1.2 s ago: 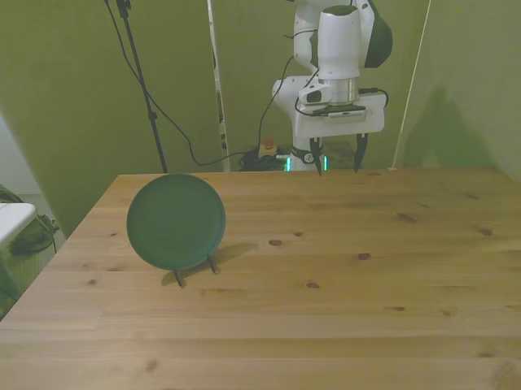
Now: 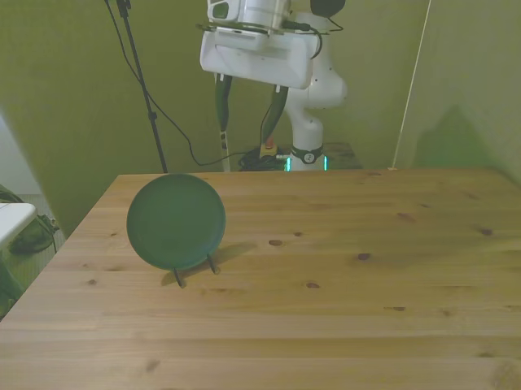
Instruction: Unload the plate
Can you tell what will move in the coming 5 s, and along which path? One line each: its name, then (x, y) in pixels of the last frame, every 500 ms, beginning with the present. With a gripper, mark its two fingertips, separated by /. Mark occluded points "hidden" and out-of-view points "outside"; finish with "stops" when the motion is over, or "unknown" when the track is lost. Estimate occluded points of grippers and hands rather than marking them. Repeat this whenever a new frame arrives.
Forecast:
green plate: (176, 222) (176, 222) (176, 222) (176, 222) (176, 222) (191, 218) (228, 209) (265, 200) (350, 217) (384, 256) (371, 266)
black wire plate stand: (179, 249) (179, 249) (179, 249) (179, 249) (179, 249) (182, 248) (190, 247) (197, 246) (202, 245) stops
gripper: (225, 128)/(263, 138) (168, 144)/(196, 164) (156, 160)/(181, 182) (159, 170)/(184, 191) (161, 175)/(181, 192) (165, 178)/(175, 187) (170, 182)/(170, 183) (186, 161)/(186, 161) (316, 190)/(316, 190) (341, 239)/(341, 239) (325, 250)/(325, 250)

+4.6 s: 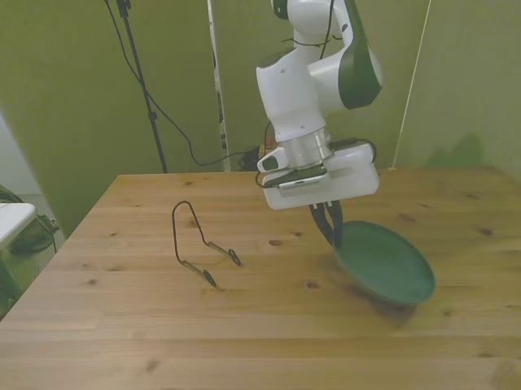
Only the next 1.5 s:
green plate: (384, 262) (368, 266) stops
gripper: (335, 243)/(335, 243) (323, 250)/(323, 250) (319, 251)/(325, 250) (323, 186)/(346, 181)

